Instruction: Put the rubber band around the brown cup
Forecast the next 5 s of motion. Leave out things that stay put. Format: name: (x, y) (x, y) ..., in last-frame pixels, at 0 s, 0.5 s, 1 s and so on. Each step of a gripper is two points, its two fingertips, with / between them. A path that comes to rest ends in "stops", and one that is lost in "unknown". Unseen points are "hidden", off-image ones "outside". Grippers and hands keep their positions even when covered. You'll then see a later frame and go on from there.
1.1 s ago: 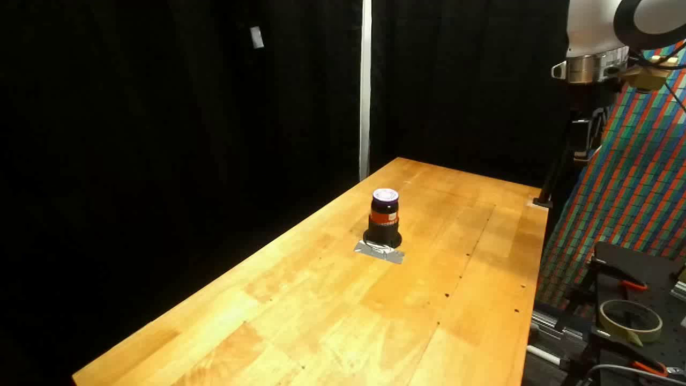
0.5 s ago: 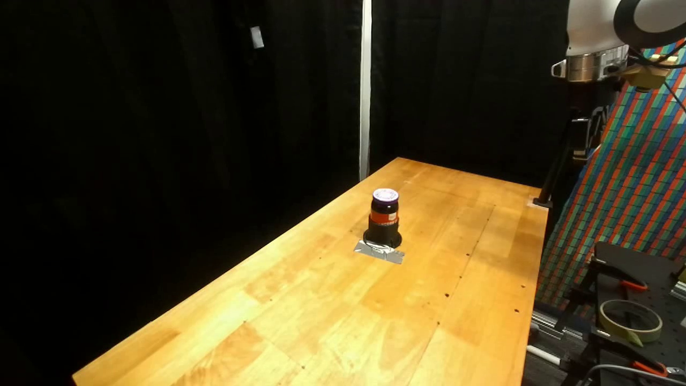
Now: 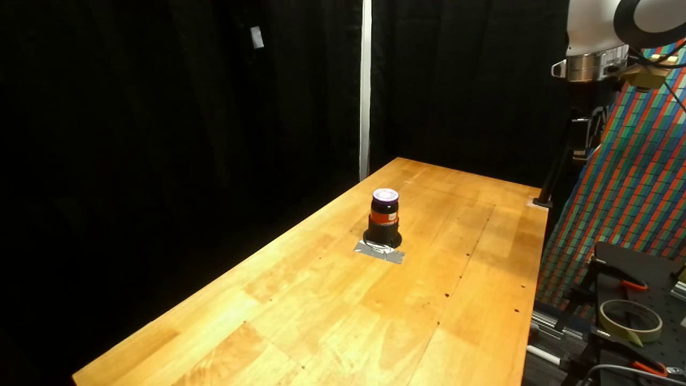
rubber band: (584, 155) (568, 159) (491, 181) (441, 182) (398, 186) (380, 195) (378, 199) (384, 203) (388, 204) stops
gripper: (593, 147)/(581, 163) (577, 152)/(565, 168) (499, 173)/(488, 188) (446, 178)/(432, 189) (406, 182)/(388, 192) (389, 192)/(371, 202) (386, 197)/(368, 209) (395, 197)/(377, 210) (406, 199)/(391, 213) (412, 206)/(402, 216) (414, 209)/(411, 211)

